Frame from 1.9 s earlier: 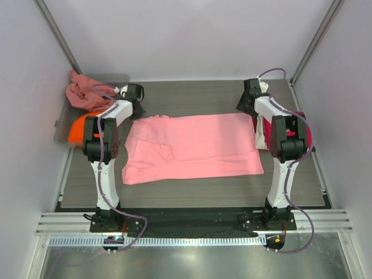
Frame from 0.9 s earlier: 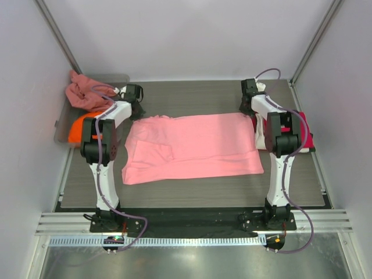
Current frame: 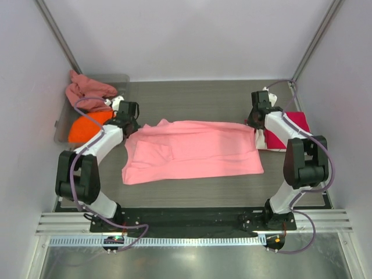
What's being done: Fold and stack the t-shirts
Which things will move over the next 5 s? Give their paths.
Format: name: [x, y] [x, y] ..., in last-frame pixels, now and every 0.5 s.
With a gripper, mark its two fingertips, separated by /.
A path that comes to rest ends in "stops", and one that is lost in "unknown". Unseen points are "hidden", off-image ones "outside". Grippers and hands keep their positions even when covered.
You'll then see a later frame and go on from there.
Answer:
robot's left gripper: [132, 128]/[132, 128] [131, 141]/[131, 141] [125, 155]/[139, 149] [131, 144]/[144, 138] [132, 151]/[143, 143] [130, 149]/[141, 141] [124, 145]/[135, 136] [125, 151]/[136, 142] [124, 151]/[135, 142] [124, 152]/[135, 143] [126, 153]/[138, 144]
robot's right gripper: [252, 126]/[252, 126] [258, 137]/[258, 137] [246, 138]/[256, 144] [189, 134]/[197, 137] [167, 137]/[174, 139] [164, 139]/[167, 140] [164, 145]/[166, 145] [165, 140]/[172, 141] [166, 141]/[168, 141] [169, 148]/[170, 148] [170, 168]/[178, 168]

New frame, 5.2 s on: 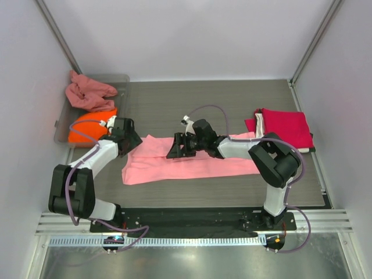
robot's left gripper: [127, 151]/[138, 142] [125, 156]/[136, 148] [124, 158]/[134, 150] [123, 158]/[133, 150] [119, 153]/[129, 144] [118, 153]/[129, 144] [118, 153]/[128, 143] [117, 154]/[128, 145] [121, 157]/[131, 148] [135, 169]/[142, 163] [142, 171]/[146, 167]
robot's right gripper: [167, 157]/[177, 156] [157, 143]/[167, 142] [153, 148]/[159, 149] [157, 156]/[157, 156] [158, 161]/[164, 159] [152, 152]/[158, 151] [152, 153]/[154, 153] [150, 166]/[150, 166] [144, 181]/[151, 178] [164, 165]/[169, 164] [166, 169]/[171, 170]

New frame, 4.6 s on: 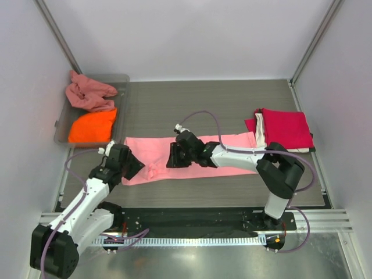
light pink t-shirt: [191, 158] [191, 158] [191, 158] [191, 158] [191, 158] [191, 158] [191, 158] [191, 158] [190, 158] [198, 153] [201, 152]
robot's left gripper: [138, 170]/[143, 165] [142, 172]/[146, 167] [142, 172]/[147, 168] [146, 174]/[150, 171] [146, 173]/[150, 171] [136, 173]/[145, 168] [133, 179]/[141, 174] [129, 178]/[137, 172] [136, 175]/[145, 169] [154, 140]/[162, 137] [178, 108]/[184, 105]
robot's right gripper: [167, 166]/[172, 166] [165, 170]/[170, 170] [171, 172]/[171, 172] [175, 168]/[175, 168] [178, 168]/[181, 168] [188, 163]/[196, 164] [230, 162]/[235, 163] [241, 167]/[242, 167] [239, 167]/[239, 167] [226, 178]/[226, 178] [182, 188]/[183, 188]

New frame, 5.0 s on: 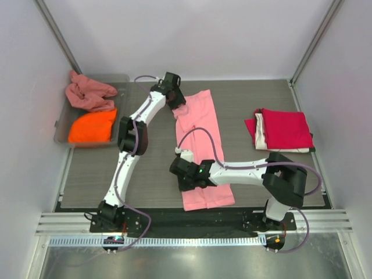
light pink t-shirt: [202, 152] [197, 148] [196, 148] [196, 147] [193, 146] [192, 146] [192, 146] [192, 146] [192, 146] [190, 140] [189, 129]
robot's left gripper: [178, 108]/[184, 104] [166, 105]/[177, 96] [161, 114]/[173, 106] [163, 114]/[171, 108] [167, 99]/[173, 94] [158, 115]/[170, 105] [156, 163]/[170, 156] [162, 196]/[171, 193] [177, 199]/[179, 198] [176, 192]/[177, 192] [172, 146]/[172, 145]
robot's right gripper: [180, 187]/[182, 187] [204, 135]/[211, 136] [211, 134]/[219, 137] [214, 150]/[220, 152] [208, 172]/[216, 173] [215, 184]/[224, 186] [221, 191]/[227, 192] [221, 194]/[224, 194] [221, 195]/[221, 195] [216, 183]/[217, 183] [211, 140]/[211, 140]

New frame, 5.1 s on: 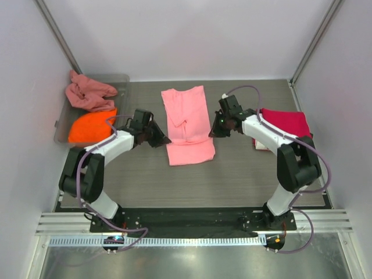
light pink t-shirt: [188, 127] [188, 123] [188, 123] [188, 123] [188, 123] [188, 123] [189, 128] [191, 135] [192, 137] [193, 135] [192, 131]
robot's left gripper: [170, 141]/[170, 141] [171, 132]/[171, 132] [163, 133]/[174, 123] [166, 160]/[173, 155] [168, 161]/[174, 157] [170, 157]/[174, 154] [171, 160]/[171, 160] [172, 163]/[172, 163] [174, 153]/[174, 153] [170, 127]/[170, 126] [166, 122]/[173, 115]
robot's right gripper: [210, 136]/[210, 136] [209, 124]/[209, 124] [202, 119]/[215, 123] [212, 147]/[219, 149] [210, 151]/[214, 152] [211, 152]/[213, 153] [213, 155]/[213, 155] [220, 153]/[220, 153] [219, 138]/[219, 138] [214, 117]/[214, 117] [204, 104]/[217, 110]

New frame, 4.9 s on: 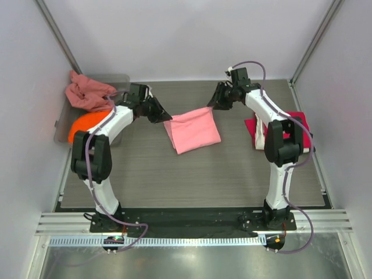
stack of folded red and white t-shirts: [281, 130] [281, 130] [281, 130] [281, 130] [281, 130] [278, 130] [259, 129] [256, 128] stops
robot's left gripper: [171, 118]/[171, 118] [156, 131]/[168, 120] [161, 132]/[172, 124] [167, 127]/[173, 121] [167, 126]/[174, 121] [166, 126]/[172, 121] [166, 126]/[171, 122] [165, 127]/[171, 122] [166, 128]/[172, 122] [168, 128]/[172, 124] [171, 125]/[171, 124]
robot's right gripper: [208, 106]/[214, 108] [207, 115]/[219, 119] [207, 116]/[218, 119] [235, 117]/[246, 117] [246, 127]/[254, 126] [252, 128]/[252, 128] [225, 126]/[229, 126] [213, 118]/[227, 117] [205, 114]/[216, 117] [201, 113]/[208, 114] [202, 115]/[203, 115]

